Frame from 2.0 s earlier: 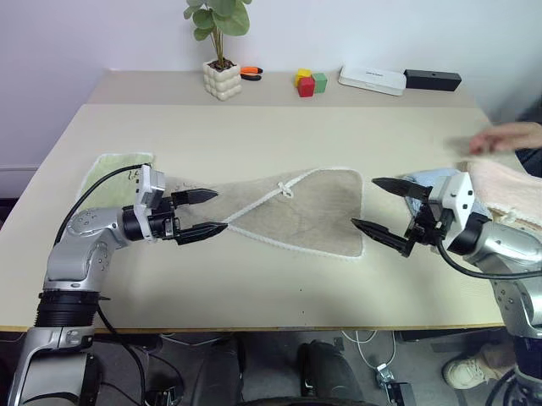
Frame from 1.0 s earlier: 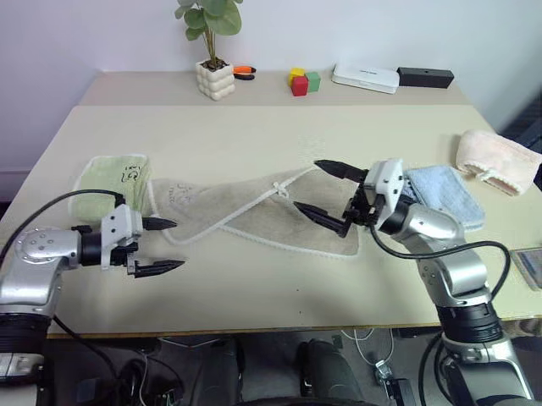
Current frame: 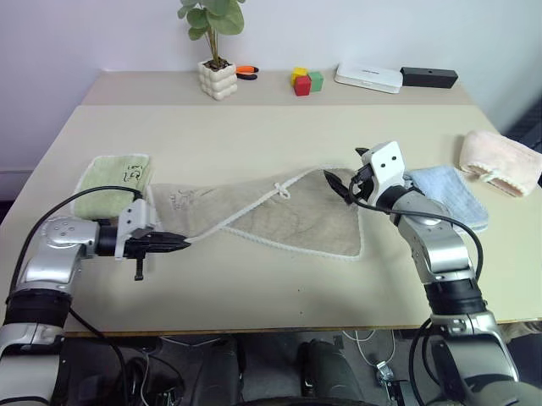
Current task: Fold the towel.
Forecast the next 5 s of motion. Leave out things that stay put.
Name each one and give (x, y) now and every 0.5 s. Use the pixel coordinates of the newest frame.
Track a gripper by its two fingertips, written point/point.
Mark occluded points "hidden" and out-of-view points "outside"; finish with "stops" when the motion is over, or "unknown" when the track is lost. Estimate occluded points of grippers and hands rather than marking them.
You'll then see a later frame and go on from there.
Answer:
beige towel with white trim: (272, 211) (269, 211) (269, 210) (277, 201) (244, 95) (245, 164) (252, 191) (261, 194) stops
left gripper: (191, 244)/(187, 238) (189, 245)/(184, 239) (187, 237)/(182, 231) (182, 174)/(177, 170) (121, 36)/(118, 32) (151, 166)/(147, 160) (139, 198)/(134, 193) (150, 185)/(146, 180) (167, 165)/(163, 159) (175, 168)/(168, 160) (181, 156)/(165, 143)
right gripper: (324, 170)/(355, 149) (327, 172)/(348, 150) (335, 172)/(343, 162) (350, 155)/(352, 151) (362, 58)/(365, 53) (330, 157)/(337, 150) (357, 192)/(363, 186) (359, 177)/(366, 171) (351, 173)/(356, 167) (347, 179)/(351, 172) (346, 173)/(352, 159)

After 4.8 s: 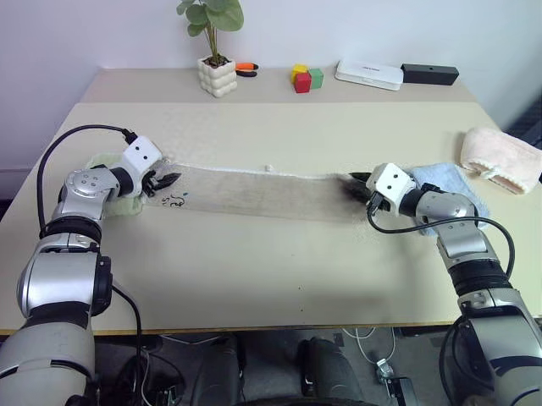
beige towel with white trim: (257, 194) (257, 194) (257, 194) (257, 194) (257, 194) (257, 194) (257, 194) (255, 194) (265, 195) (274, 196) (260, 194)
left gripper: (181, 173)/(163, 156) (181, 122)/(170, 117) (190, 142)/(184, 140) (198, 159)/(195, 157) (224, 137)/(207, 129) (227, 158)/(210, 136) (211, 200)/(205, 164) (209, 212)/(203, 173) (208, 210)/(201, 172) (206, 209)/(195, 173) (202, 210)/(189, 176)
right gripper: (345, 189)/(348, 173) (350, 139)/(361, 129) (333, 161)/(342, 152) (329, 184)/(334, 175) (354, 165)/(382, 162) (355, 172)/(386, 179) (348, 199)/(361, 212) (349, 201)/(355, 213) (365, 204)/(367, 211) (366, 201)/(368, 203) (317, 192)/(321, 190)

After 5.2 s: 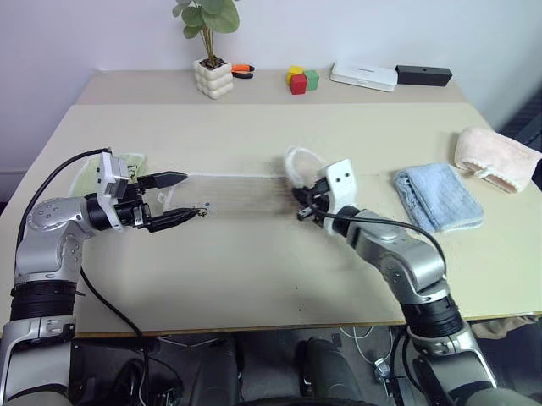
beige towel with white trim: (253, 193) (244, 195) (240, 195) (241, 195) (241, 195) (241, 195) (241, 195) (241, 195) (243, 195) (247, 195) (253, 193)
left gripper: (201, 211)/(188, 176) (202, 211)/(189, 177) (203, 212)/(190, 178) (207, 210)/(193, 174) (211, 213)/(198, 178) (214, 217)/(200, 183) (215, 220)/(200, 192) (183, 205)/(172, 206) (180, 203)/(178, 211) (189, 197)/(188, 204) (200, 182)/(200, 188)
right gripper: (292, 190)/(296, 188) (263, 206)/(268, 202) (252, 211)/(257, 205) (232, 215)/(255, 188) (245, 198)/(269, 175) (251, 196)/(274, 176) (258, 179)/(284, 161) (280, 193)/(296, 158) (291, 204)/(305, 168) (297, 203)/(312, 169) (315, 207)/(333, 177)

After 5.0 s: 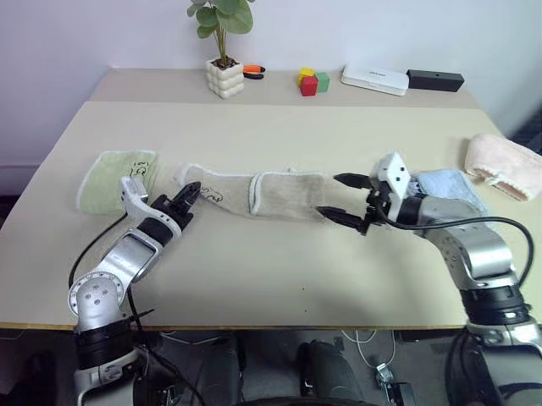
beige towel with white trim: (253, 193) (279, 187) (292, 192) stops
left gripper: (200, 182)/(200, 188) (267, 167)/(265, 173) (321, 202)/(313, 200) (324, 198)/(310, 194) (281, 150)/(275, 152) (286, 160)/(281, 163) (277, 170)/(272, 172) (263, 165)/(257, 167) (248, 161)/(242, 163) (239, 180)/(229, 169) (230, 200)/(218, 170)
right gripper: (315, 207)/(333, 177) (348, 214)/(367, 183) (352, 212)/(374, 181) (346, 198)/(368, 171) (307, 162)/(326, 153) (304, 175)/(312, 170) (310, 179)/(321, 171) (316, 168)/(337, 157) (322, 157)/(353, 142) (324, 171)/(349, 165) (318, 200)/(329, 208)

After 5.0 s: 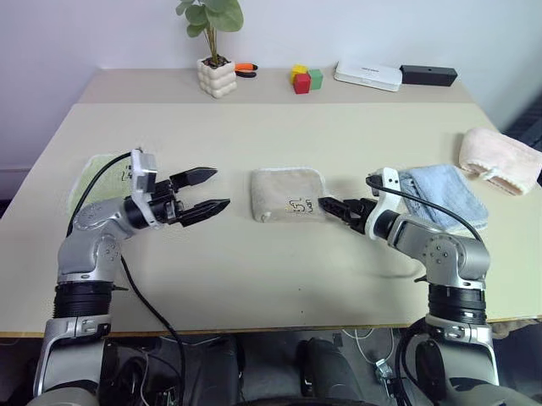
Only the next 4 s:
beige towel with white trim: (290, 195) (284, 196) (315, 177) (405, 128) (468, 171) (454, 180) (456, 186) (453, 189) (446, 188)
left gripper: (230, 200)/(218, 170) (228, 200)/(214, 167) (232, 194)/(217, 161) (238, 185)/(223, 154) (255, 189)/(242, 157) (255, 190)/(241, 158) (254, 190)/(240, 158) (254, 190)/(240, 160) (253, 183)/(239, 151)
right gripper: (318, 200)/(329, 208) (301, 201)/(308, 208) (324, 187)/(329, 194) (409, 135)/(409, 145) (466, 167)/(463, 176) (446, 183)/(444, 190) (450, 197)/(447, 204) (475, 190)/(462, 212) (435, 102)/(486, 108)

